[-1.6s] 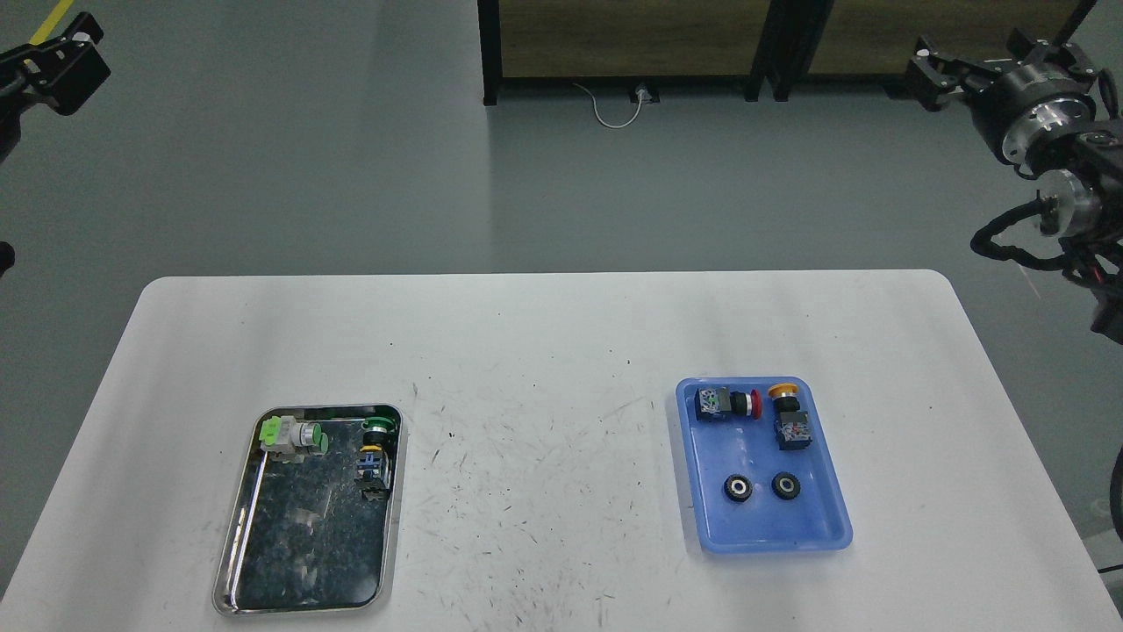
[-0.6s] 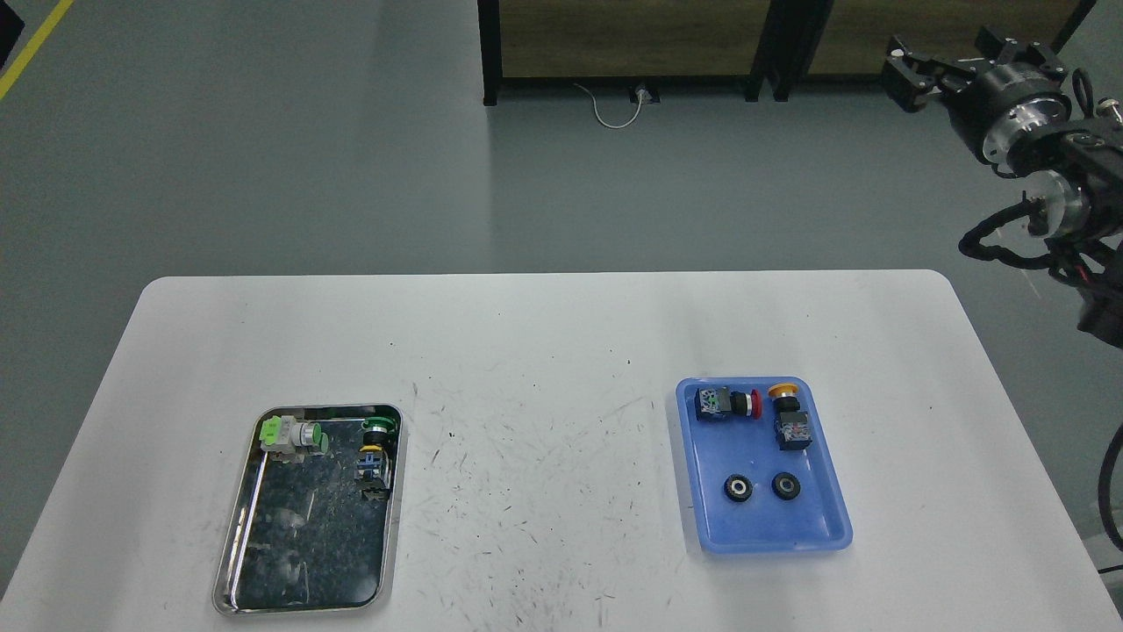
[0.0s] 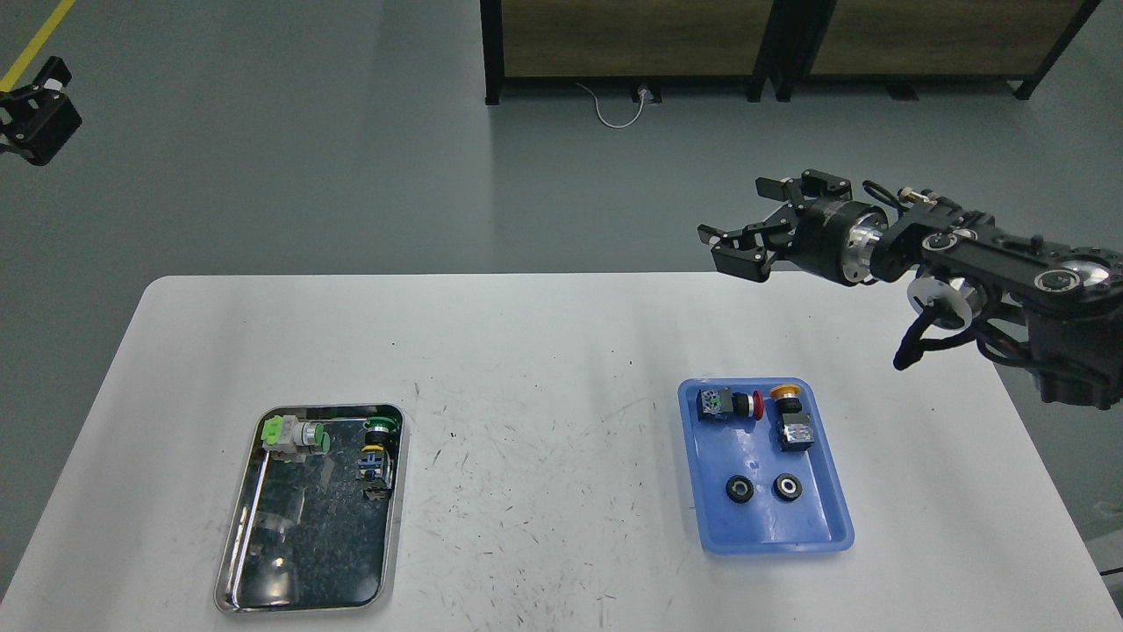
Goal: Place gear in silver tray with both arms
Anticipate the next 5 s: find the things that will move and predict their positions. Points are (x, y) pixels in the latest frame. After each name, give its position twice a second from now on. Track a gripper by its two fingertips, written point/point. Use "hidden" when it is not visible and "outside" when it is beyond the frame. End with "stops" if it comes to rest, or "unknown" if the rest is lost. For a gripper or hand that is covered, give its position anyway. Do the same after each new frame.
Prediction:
small black gear: (739, 488) (739, 488) (739, 488) (739, 488) (739, 488) (739, 488) (738, 488) (732, 476) (686, 442) (574, 458) (500, 498)
robot's left gripper: outside/(37, 103) (17, 43)/(57, 124) (15, 60)/(53, 140) (10, 65)/(47, 144) (1, 65)/(38, 144) outside/(33, 143) outside/(30, 145) outside/(29, 152) outside/(31, 157) outside/(30, 162) outside/(28, 168)
robot's right gripper: (745, 142)/(758, 207) (725, 301)/(763, 349) (726, 395)/(778, 428) (707, 428)/(760, 451) (712, 449)/(763, 466) (707, 445)/(754, 461) (710, 450)/(743, 461) (721, 456)/(738, 462) (677, 399)/(693, 407) (544, 434)/(563, 440) (473, 457)/(506, 463)

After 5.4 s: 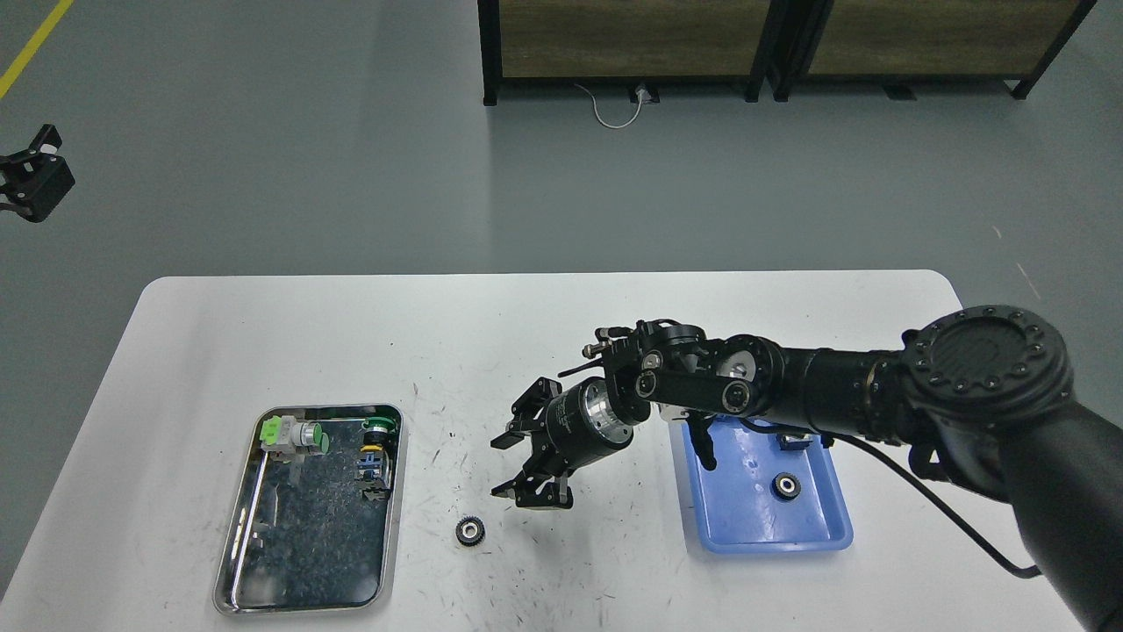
robot's left gripper: outside/(23, 171) (15, 94)/(52, 170) (173, 128)/(188, 195) (382, 294)/(373, 343) (437, 439)/(419, 479) (492, 481)/(470, 516) (496, 513)/(465, 542) (490, 513)/(462, 536) (488, 515)/(464, 533) stops
robot's right gripper: (472, 440)/(514, 450) (599, 279)/(639, 312) (820, 105)/(832, 164) (929, 48)/(924, 125) (937, 42)/(929, 119) (933, 48)/(927, 125) (924, 55)/(920, 130) stops

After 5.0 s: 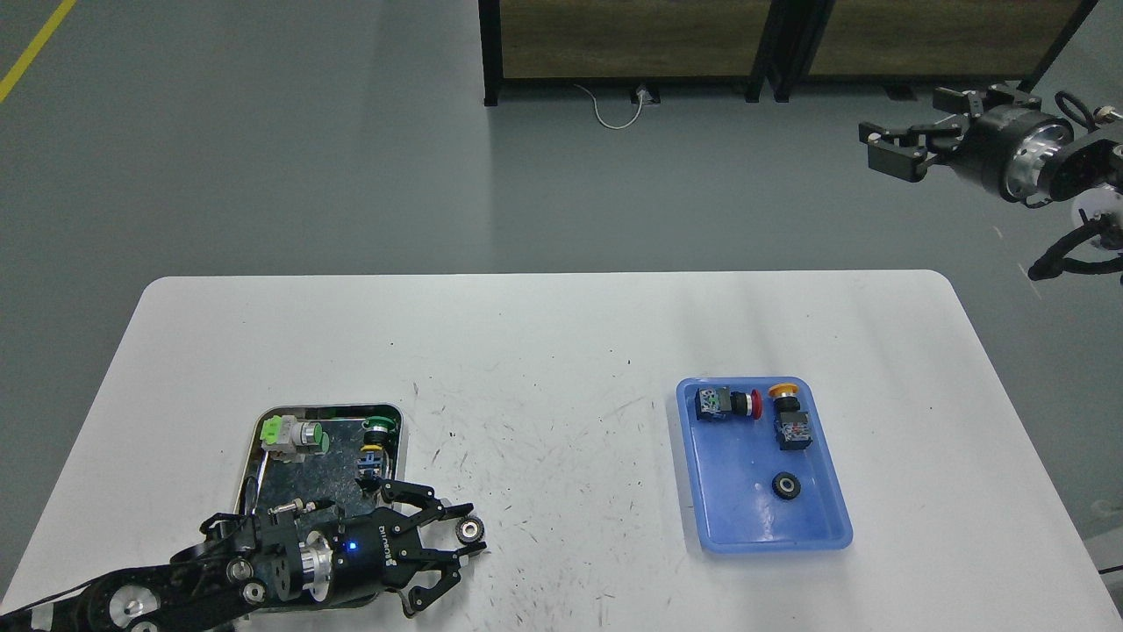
small black gear: (470, 530) (445, 483) (374, 464) (331, 513) (298, 554) stops
robot's left gripper: (484, 523)/(469, 533) (486, 500)/(474, 509) (376, 451)/(365, 462) (324, 525)/(311, 540) (313, 534)/(282, 569) (282, 407)/(260, 456) (188, 244)/(179, 304) (169, 203)/(162, 265) stops
robot's right gripper: (924, 56)/(921, 131) (925, 59)/(922, 133) (922, 56)/(920, 131) (887, 68)/(889, 140) (850, 77)/(856, 147) (769, 198)/(797, 254) (788, 332)/(831, 378) (791, 439)/(842, 471) (761, 452)/(808, 478) (760, 442)/(804, 467) (746, 453)/(783, 473)

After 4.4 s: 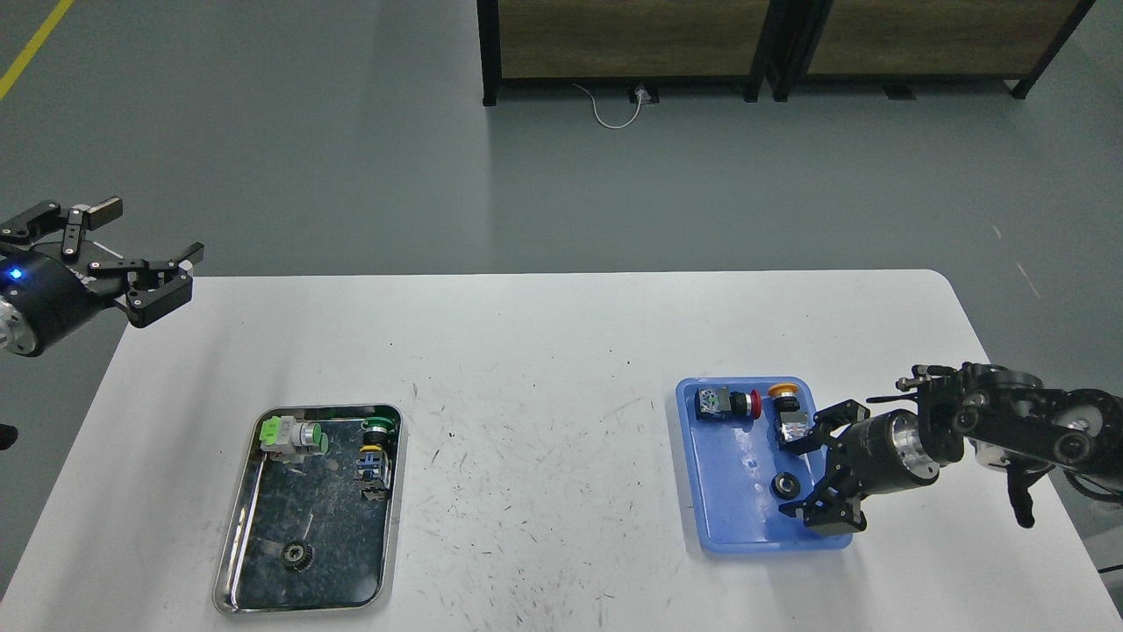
small black gear: (786, 486) (786, 486) (786, 486) (783, 483) (756, 454) (646, 461) (549, 484) (537, 476) stops
robot's left gripper: (169, 201)/(162, 263) (167, 201)/(160, 263) (166, 202)/(159, 264) (165, 202)/(157, 264) (162, 203)/(154, 265) (164, 202)/(157, 264) (165, 200)/(158, 261) (157, 198)/(149, 261) (169, 193)/(164, 255) (365, 290)/(349, 339) (506, 411)/(481, 452)
robot's right gripper: (762, 441)/(807, 466) (745, 452)/(784, 474) (756, 453)/(785, 469) (773, 455)/(792, 465) (759, 437)/(772, 445) (618, 432)/(633, 437) (530, 456)/(546, 459) (510, 444)/(549, 450) (511, 366)/(555, 383) (718, 171)/(747, 214) (782, 136)/(807, 183)

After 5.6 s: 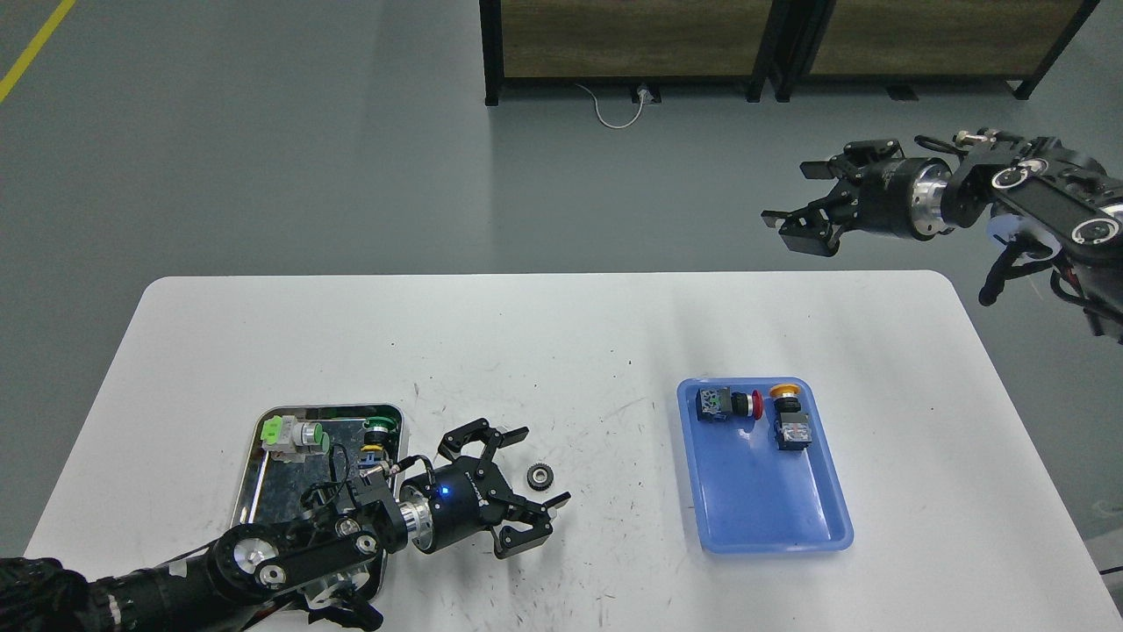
small black gear: (539, 478) (539, 478) (539, 478) (539, 478) (525, 446) (390, 375) (351, 435) (313, 496) (319, 512) stops
robot's left gripper: (562, 450)/(531, 486) (559, 452)/(529, 485) (555, 462)/(533, 484) (549, 468)/(536, 481) (541, 448)/(531, 459) (397, 367)/(388, 381) (334, 455)/(324, 470) (322, 490)/(311, 507) (332, 485)/(312, 516) (261, 361)/(237, 409) (162, 126)/(157, 195)
robot's right gripper: (783, 144)/(808, 191) (786, 145)/(811, 192) (787, 148)/(812, 194) (789, 150)/(814, 196) (794, 148)/(820, 194) (784, 148)/(809, 194) (766, 149)/(792, 194) (743, 153)/(770, 198) (730, 151)/(757, 196) (760, 96)/(784, 155) (879, 5)/(871, 81)

